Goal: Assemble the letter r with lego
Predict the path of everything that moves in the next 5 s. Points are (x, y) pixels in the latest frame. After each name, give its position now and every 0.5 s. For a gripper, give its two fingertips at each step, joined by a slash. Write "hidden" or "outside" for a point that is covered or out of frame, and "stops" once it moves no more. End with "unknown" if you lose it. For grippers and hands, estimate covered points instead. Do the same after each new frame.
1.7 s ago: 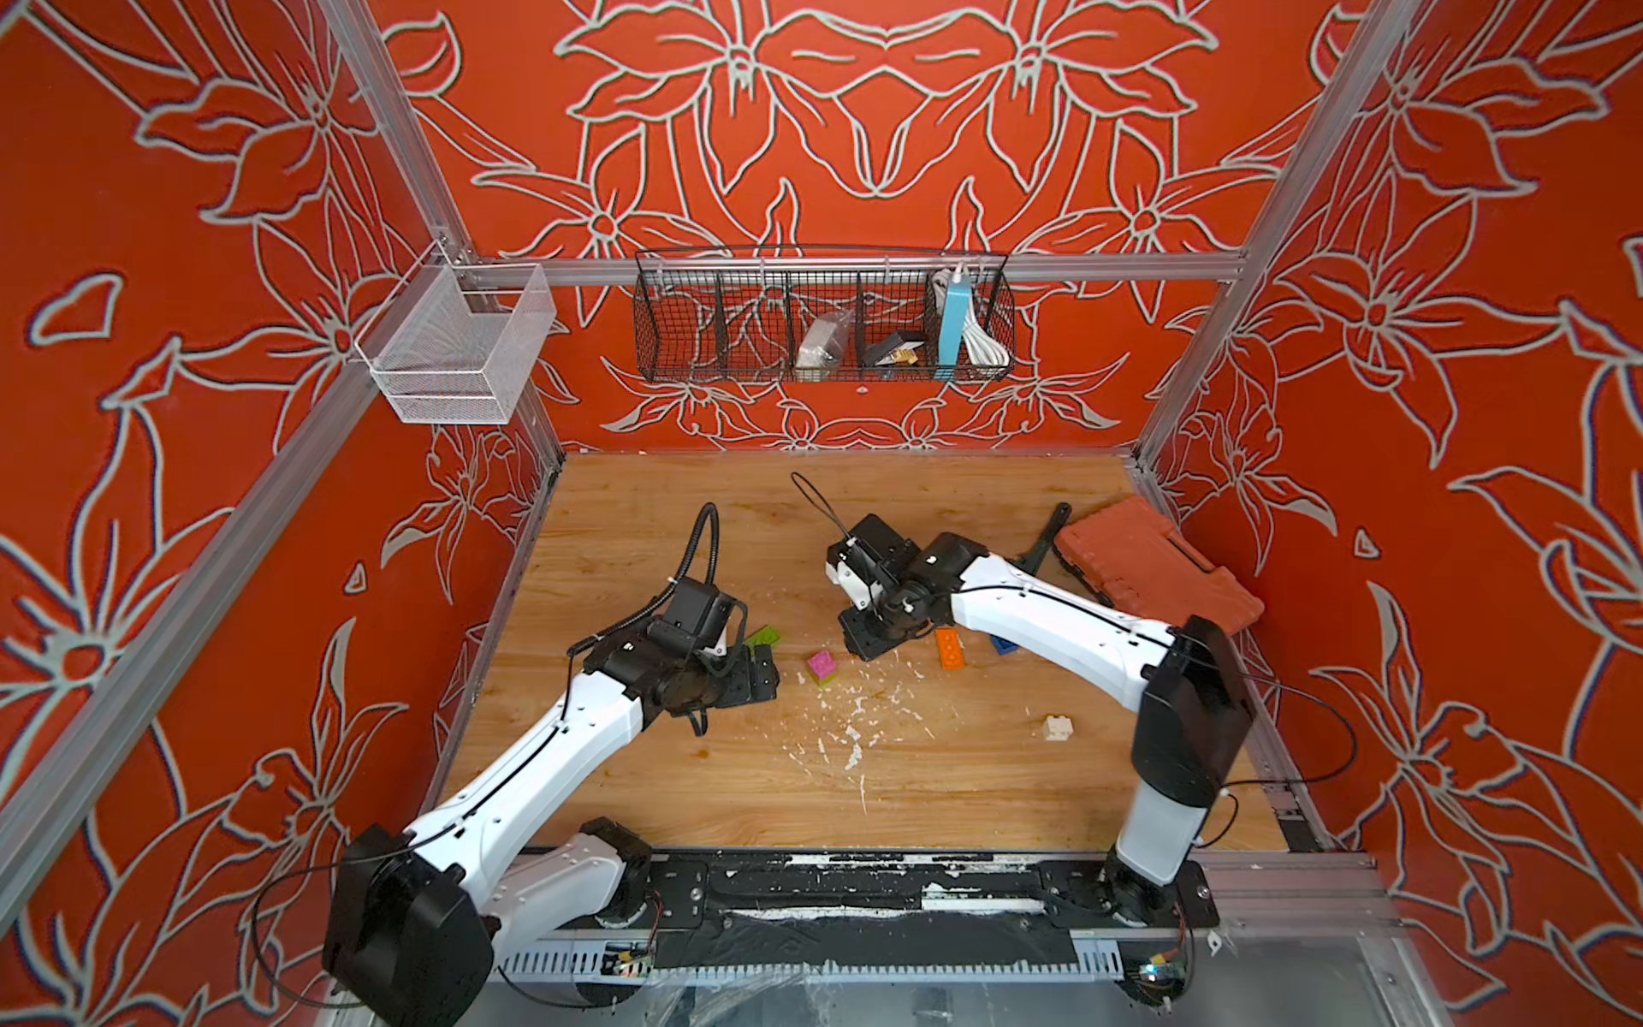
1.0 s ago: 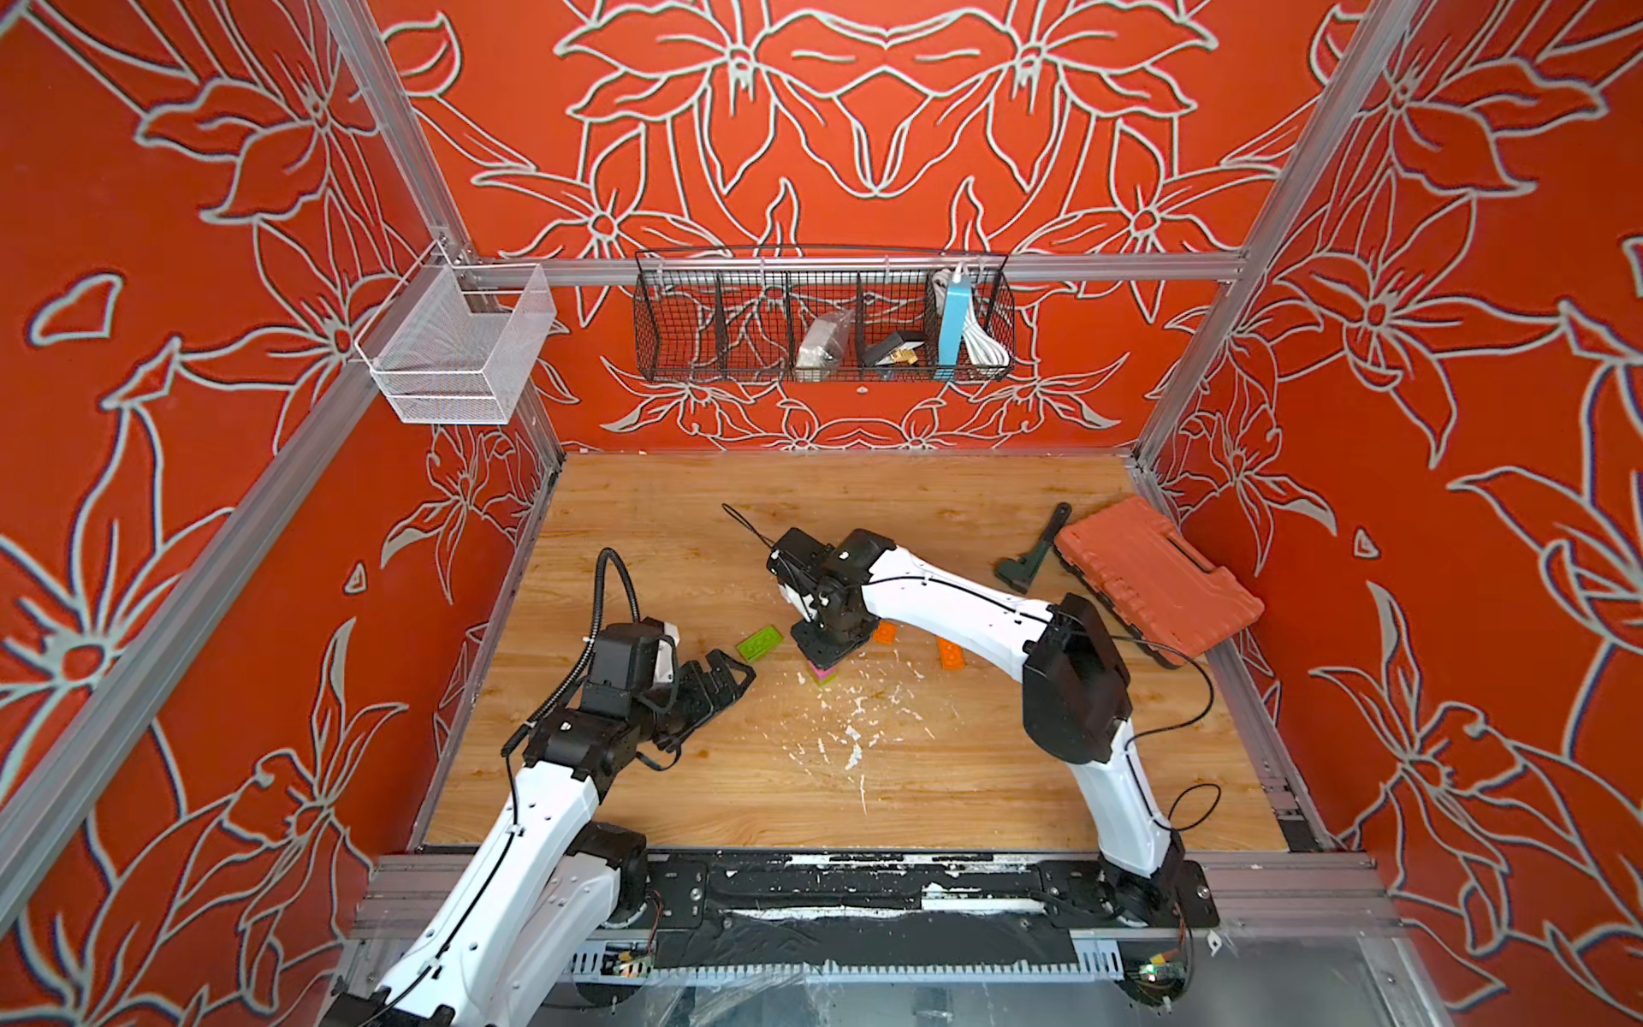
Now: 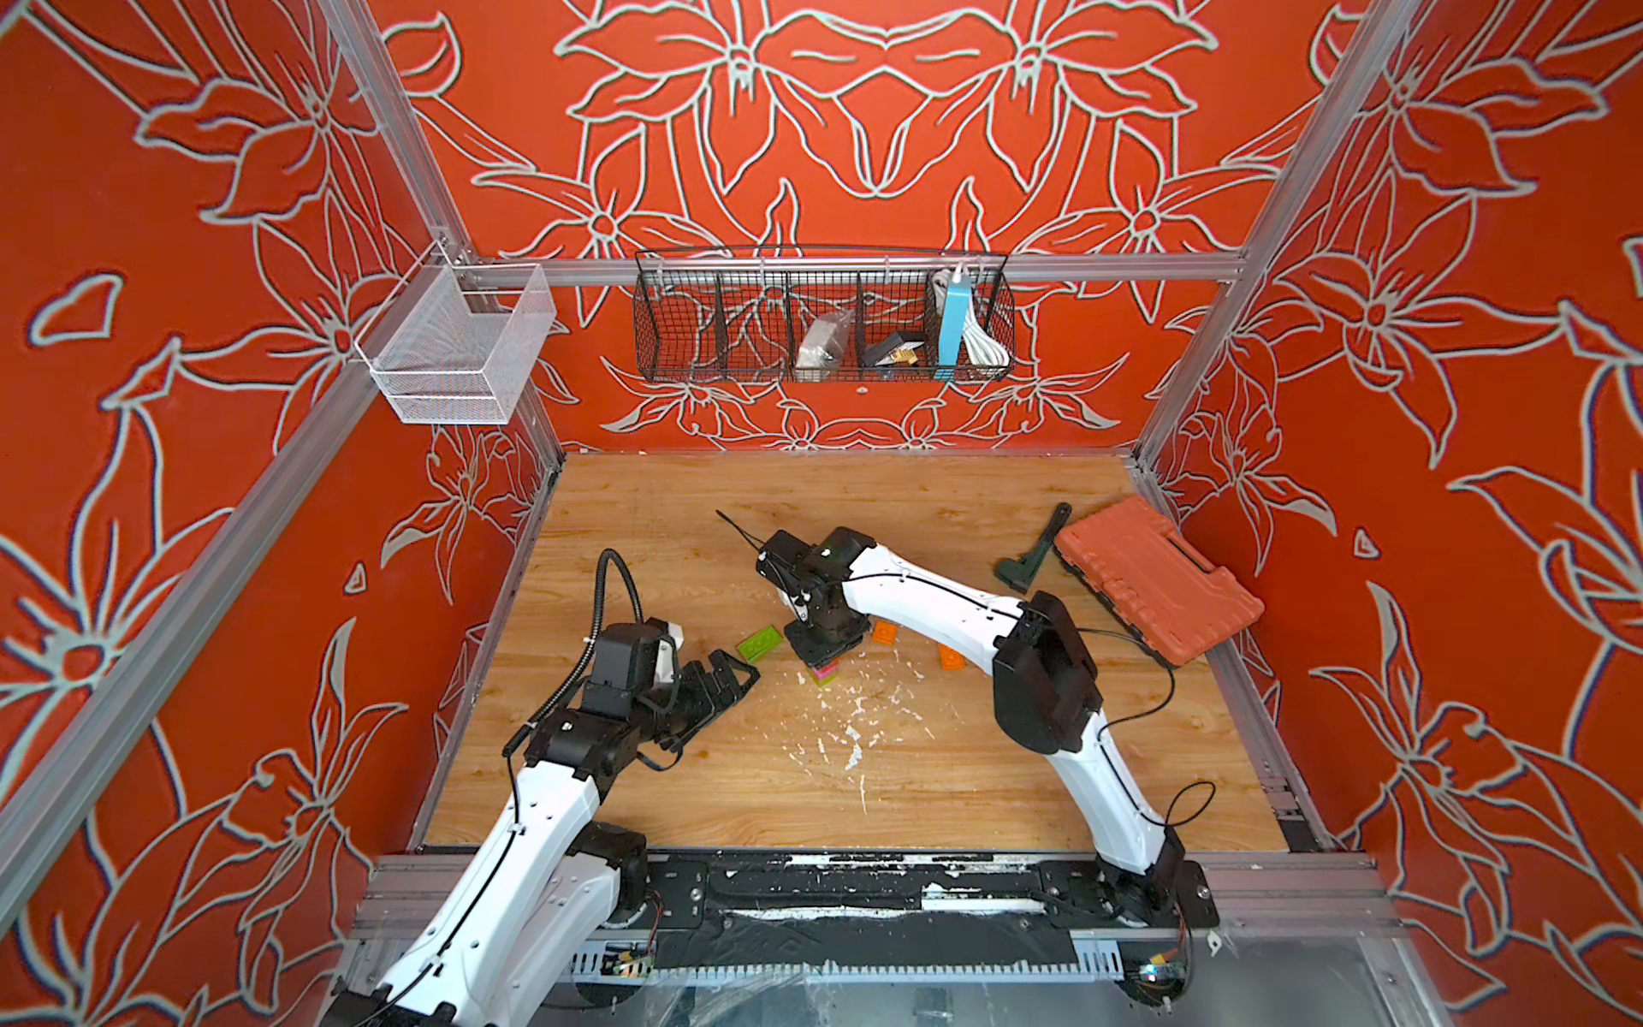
robot's left gripper: (713, 710)/(757, 674) (714, 710)/(757, 675) (717, 713)/(760, 677) (717, 716)/(760, 680) (717, 716)/(760, 680) (711, 719)/(755, 683) (702, 694)/(750, 663) (751, 649)/(811, 643) (848, 621)/(898, 633) (871, 622)/(906, 637) (870, 621)/(903, 636)
robot's right gripper: (816, 662)/(833, 652) (817, 664)/(833, 653) (812, 667)/(828, 655) (812, 670)/(828, 658) (815, 674)/(831, 662) (803, 674)/(836, 649) (809, 669)/(850, 642) (899, 627)/(940, 620) (979, 633)/(1014, 648) (991, 642)/(1023, 657) (990, 648)/(1021, 662)

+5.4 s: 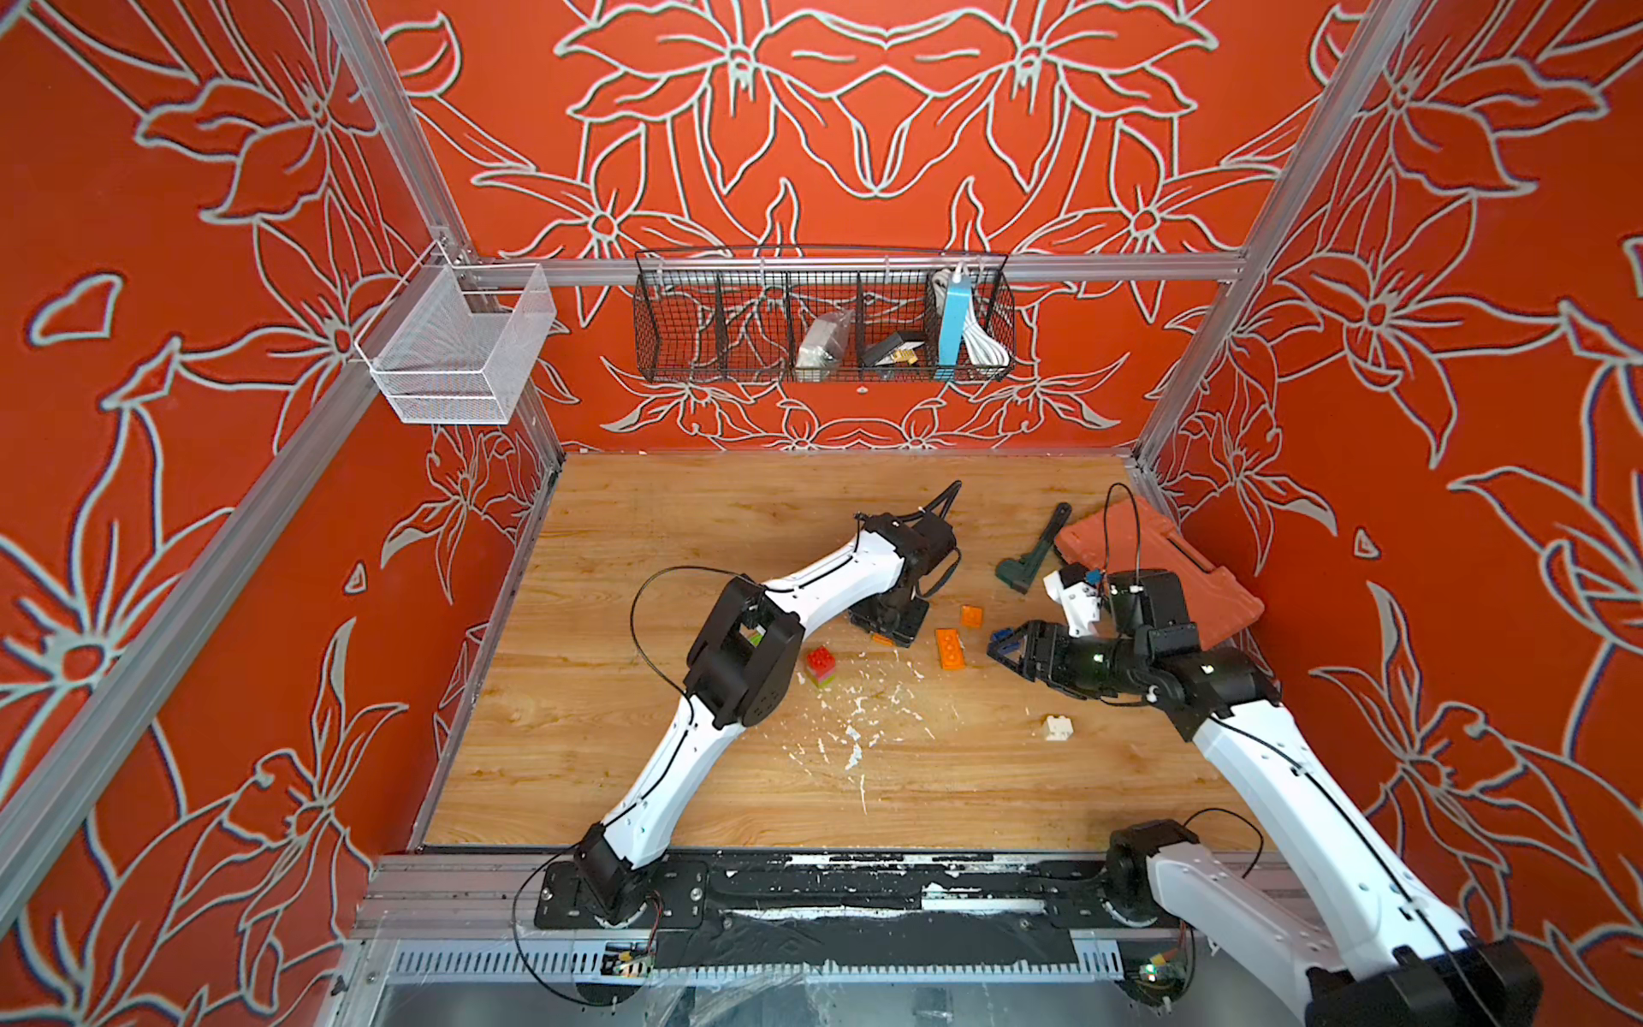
small orange lego brick: (883, 632) hidden hidden (911, 562) (895, 574) (877, 588) (860, 601) (860, 603) (860, 603) (860, 603) (876, 601)
robot's left gripper: (872, 629)/(900, 642) (876, 635)/(896, 645) (879, 639)/(897, 647) (909, 567)/(926, 577) (874, 609)/(884, 630) (853, 588)/(861, 616) (864, 587)/(868, 619) (865, 591)/(869, 623) (865, 591)/(869, 623) (866, 593)/(869, 625) (861, 559)/(872, 659)
robot's right gripper: (990, 649)/(1021, 662) (990, 651)/(1021, 663) (997, 647)/(1027, 659) (1013, 610)/(1043, 620) (940, 616)/(967, 616) (906, 588)/(921, 592) (874, 600)/(877, 597) (864, 604)/(865, 602) stops

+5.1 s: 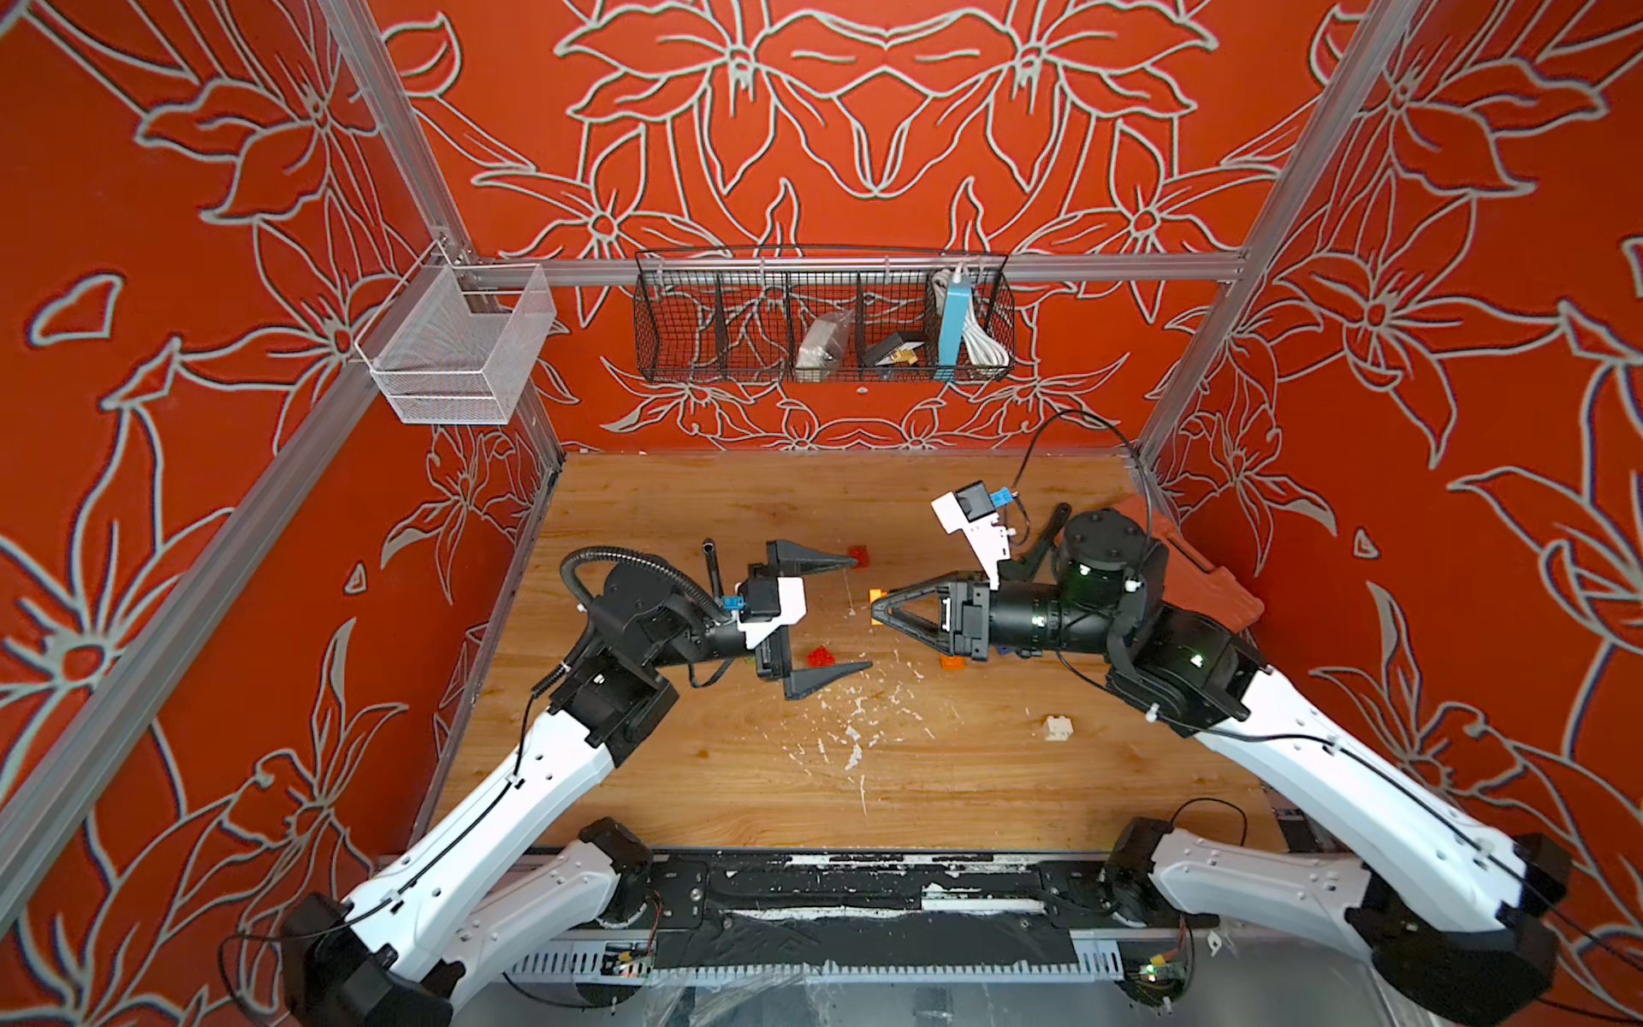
small orange lego brick: (878, 601) hidden hidden hidden hidden (865, 724) stops
robot's left gripper: (856, 564)/(869, 662) (719, 623)/(780, 635) (676, 677)/(738, 654) (677, 689)/(737, 662) (683, 687)/(744, 664) (709, 646)/(761, 639) (739, 633)/(791, 640) (742, 646)/(783, 656) (750, 655)/(774, 663) (746, 664)/(764, 669) (758, 610)/(778, 611)
robot's right gripper: (872, 609)/(877, 605) (901, 677)/(919, 666) (877, 727)/(893, 714) (857, 729)/(871, 715) (847, 727)/(877, 700) (876, 718)/(902, 695) (894, 719)/(917, 697) (900, 718)/(921, 697) (905, 723)/(925, 705) (910, 708)/(934, 690) (880, 674)/(914, 648)

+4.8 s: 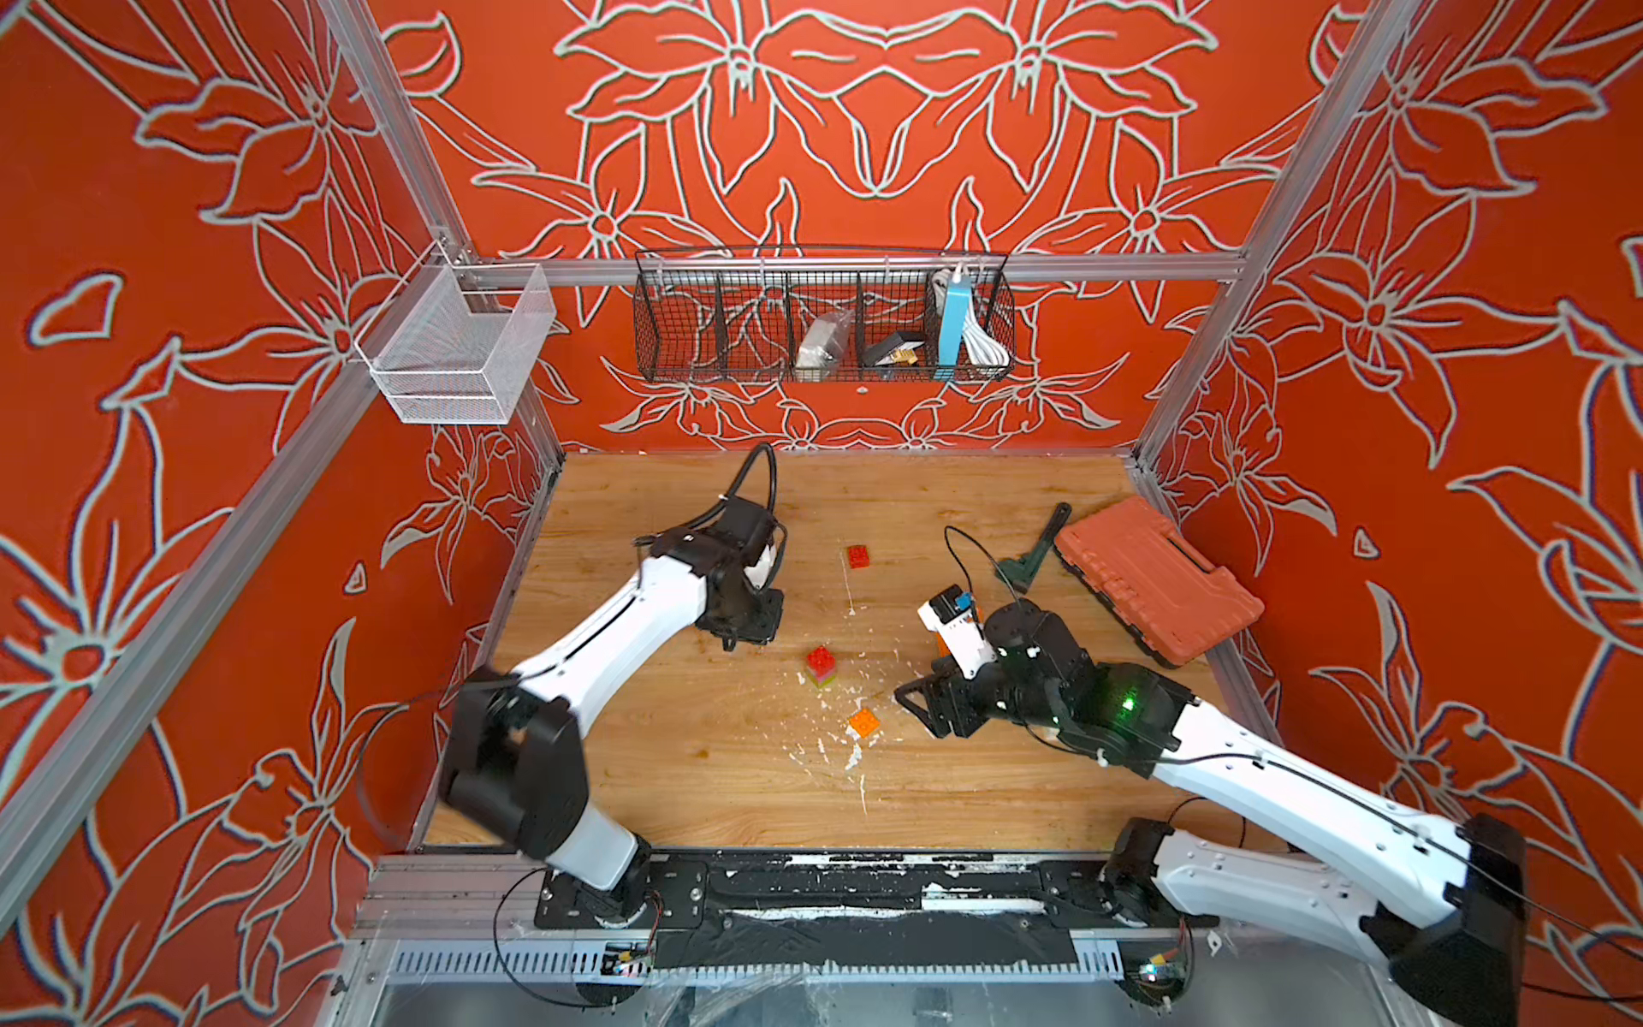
long lime green lego brick: hidden (770, 614) (809, 616) (824, 631) (829, 637) (829, 637) (829, 637) (829, 637) (835, 637) (895, 691) (912, 721)
robot's left gripper: (751, 631)/(770, 634) (773, 627)/(789, 629) (815, 626)/(821, 637) (831, 643)/(834, 656) (833, 646)/(836, 661) (835, 648)/(838, 662) (835, 645)/(838, 659) (834, 645)/(838, 659) (830, 633)/(841, 668) (782, 660)/(824, 673) (736, 668)/(783, 647)
robot's right gripper: (897, 693)/(932, 668) (864, 656)/(893, 623) (856, 633)/(857, 587) (836, 630)/(832, 596) (830, 620)/(827, 598) (827, 621)/(824, 604) (825, 620)/(823, 603) (824, 618)/(823, 606) (827, 618)/(828, 605) (882, 664)/(896, 649) (904, 715)/(920, 702)

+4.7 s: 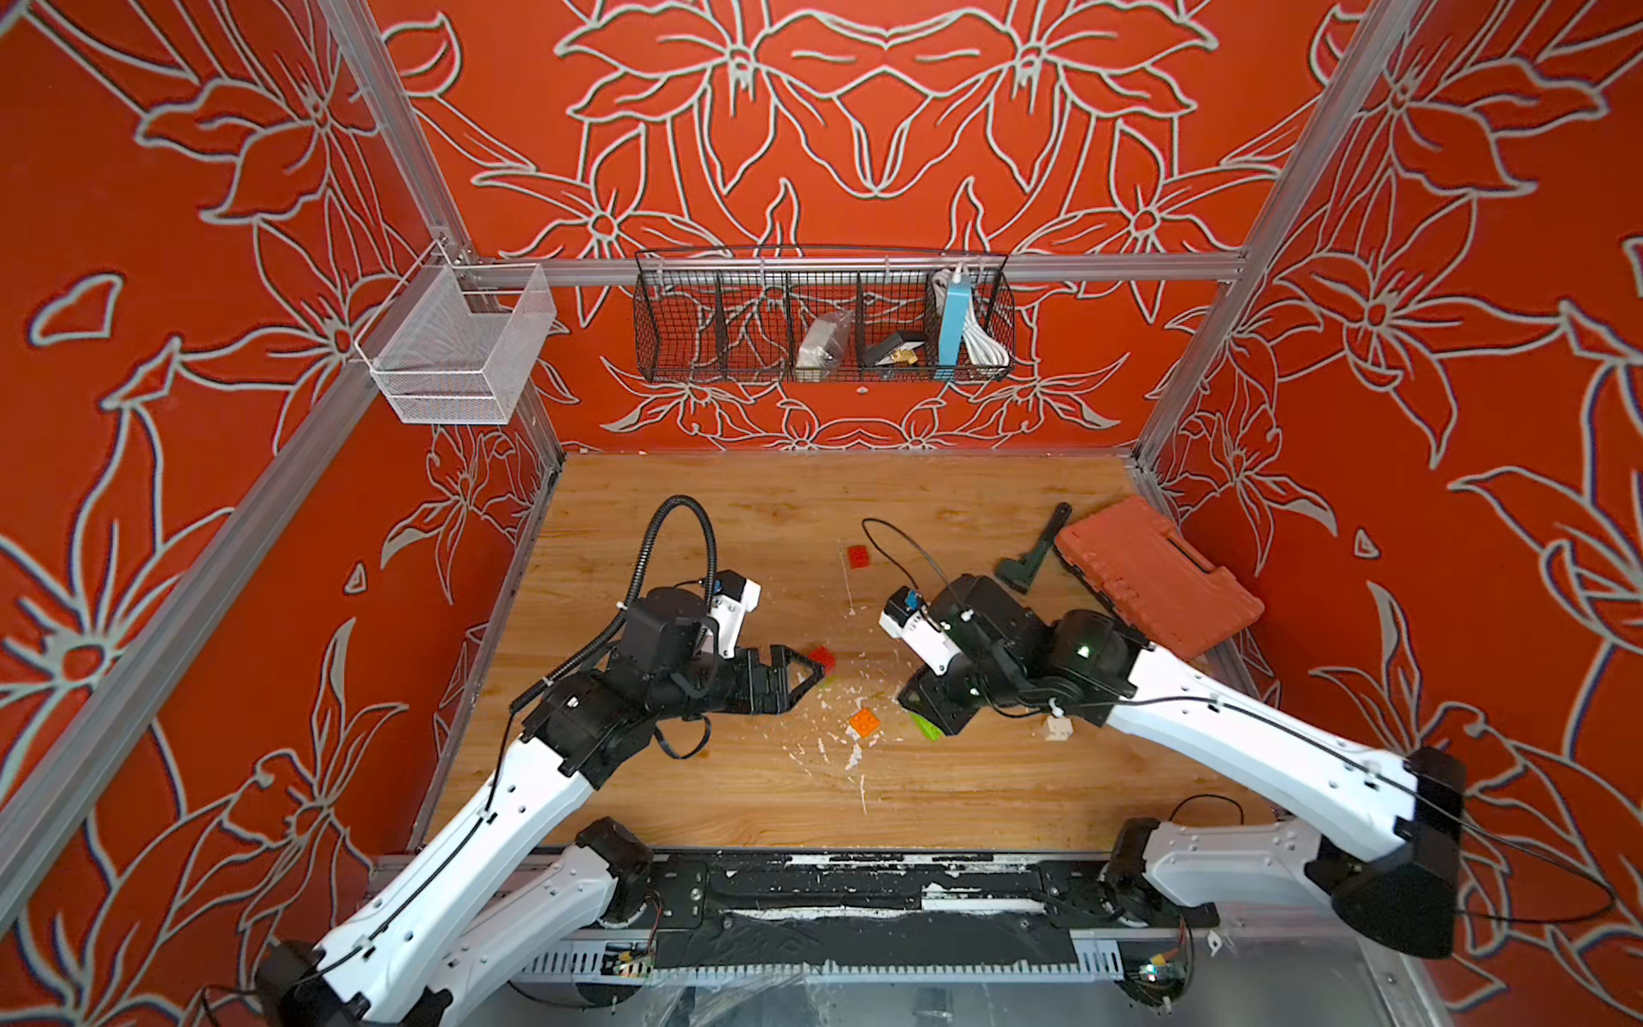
long lime green lego brick: (922, 716) (906, 724) (890, 732) (880, 738) (880, 739) (880, 739) (880, 741) (887, 738) (903, 726) stops
robot's left gripper: (771, 672)/(821, 672) (717, 668)/(758, 638) (689, 663)/(727, 625) (694, 664)/(732, 626) (697, 664)/(734, 627) (698, 664)/(735, 628) (697, 663)/(735, 627) (692, 660)/(735, 630) (728, 692)/(786, 677) (752, 725)/(806, 714) (757, 737)/(816, 732)
robot's right gripper: (902, 700)/(917, 685) (892, 729)/(909, 716) (869, 733)/(885, 720) (862, 729)/(878, 716) (863, 732)/(879, 719) (861, 731)/(876, 719) (859, 739)/(873, 724) (870, 743)/(884, 728) (885, 713)/(902, 701) (898, 740)/(929, 713) (907, 746)/(926, 726)

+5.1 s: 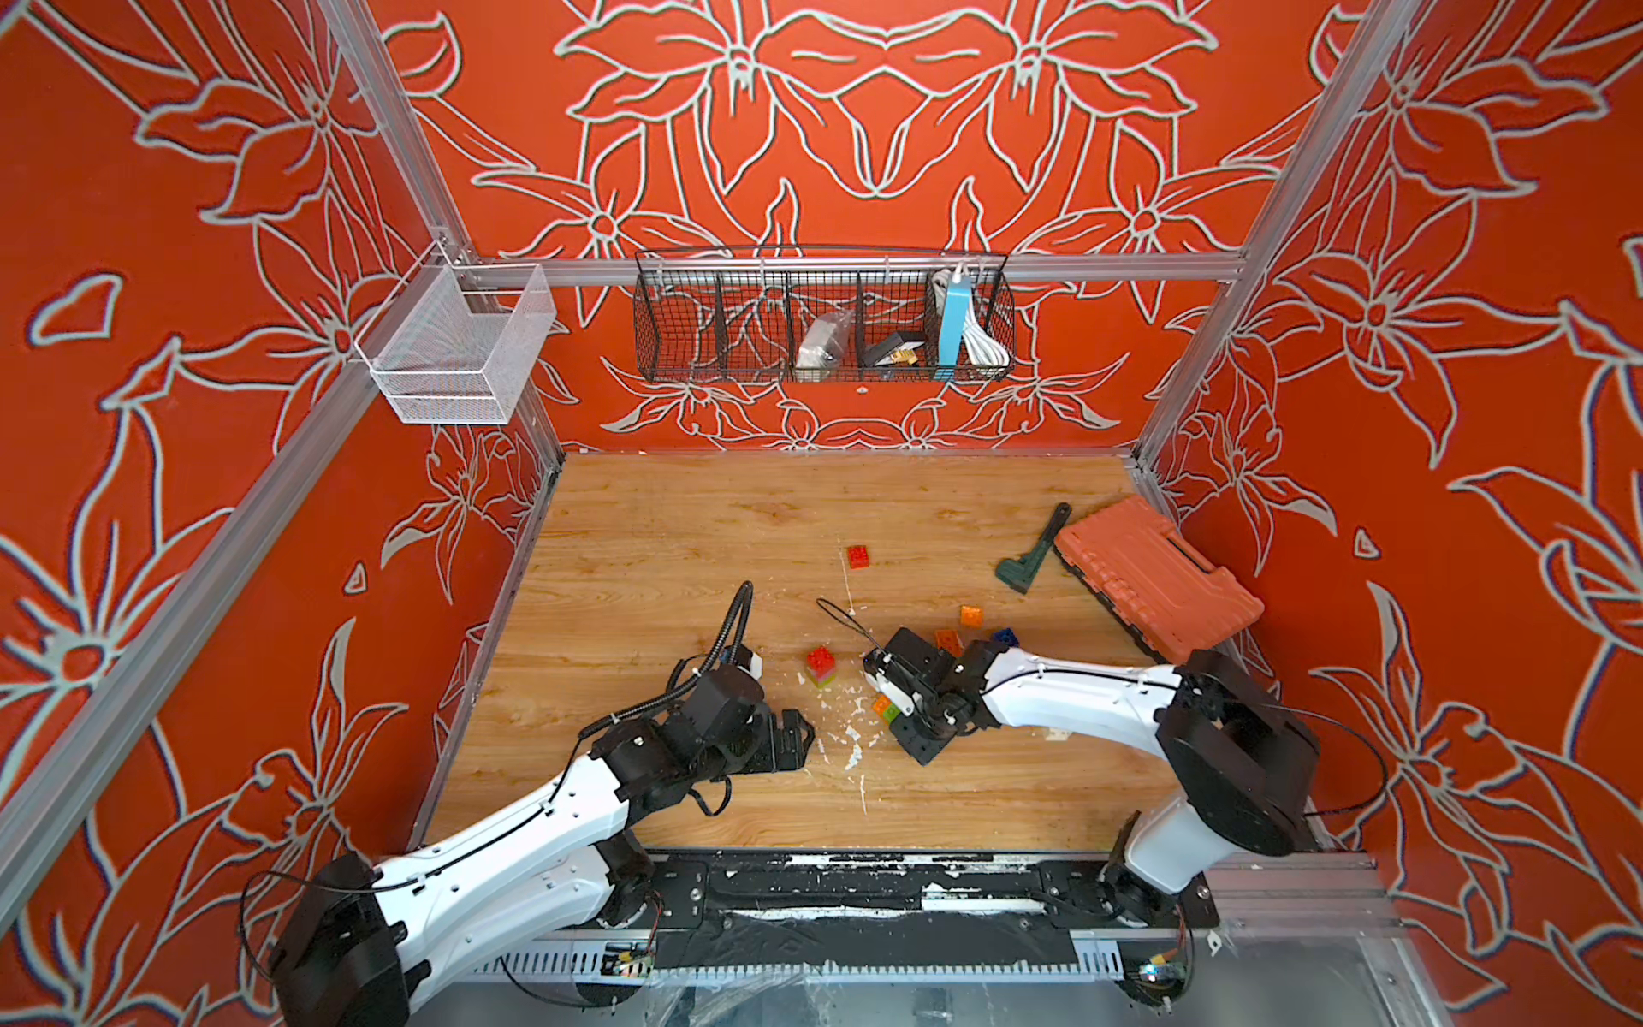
small orange lego brick: (883, 703) (883, 692) (883, 680) (877, 635) (873, 619) hidden hidden hidden hidden hidden hidden
long lime green lego brick: (899, 721) (896, 709) (893, 696) (887, 655) (883, 637) hidden hidden hidden hidden hidden hidden
robot's left gripper: (752, 738)/(811, 733) (738, 738)/(801, 731) (746, 732)/(809, 721) (764, 729)/(825, 723) (760, 706)/(816, 695) (745, 693)/(794, 666) (741, 699)/(775, 663) (728, 694)/(763, 659) (732, 709)/(775, 678) stops
robot's right gripper: (906, 744)/(923, 726) (907, 741)/(920, 727) (898, 722)/(914, 712) (888, 677)/(906, 671) (878, 662)/(895, 654) (846, 654)/(862, 644) (818, 660)/(834, 649) stops

